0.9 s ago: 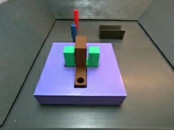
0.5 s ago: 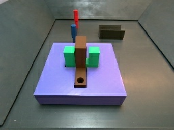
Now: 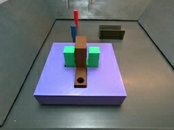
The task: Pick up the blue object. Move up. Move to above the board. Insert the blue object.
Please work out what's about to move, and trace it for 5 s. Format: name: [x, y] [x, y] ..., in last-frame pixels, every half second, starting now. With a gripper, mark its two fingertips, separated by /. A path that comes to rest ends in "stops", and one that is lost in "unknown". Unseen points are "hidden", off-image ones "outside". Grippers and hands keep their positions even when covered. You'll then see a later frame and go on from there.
blue peg: [74, 33] [74, 33] [74, 33] [74, 33] [75, 33] [76, 33] [77, 33] [76, 27] [75, 14] hidden hidden
gripper: [89, 9]/[69, 8] [86, 23]/[66, 22] [85, 28]/[65, 27] [84, 30]/[65, 29] [79, 32]/[70, 31] [80, 32]/[71, 31] [81, 31]/[72, 30] [80, 31]/[72, 31] [81, 15]/[71, 14] outside outside

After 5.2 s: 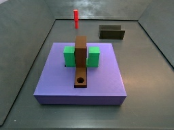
blue peg: hidden hidden [80, 6] [81, 26] [81, 42] [81, 52] [82, 61] [81, 64] [81, 67] [81, 72] [82, 73]
gripper: outside outside outside [90, 14]/[69, 13] [93, 42]/[73, 41] [94, 54]/[76, 52] [90, 57]/[73, 55] [90, 60]/[74, 58] [89, 64]/[73, 62] [89, 71]/[74, 68] [89, 70]/[74, 68]

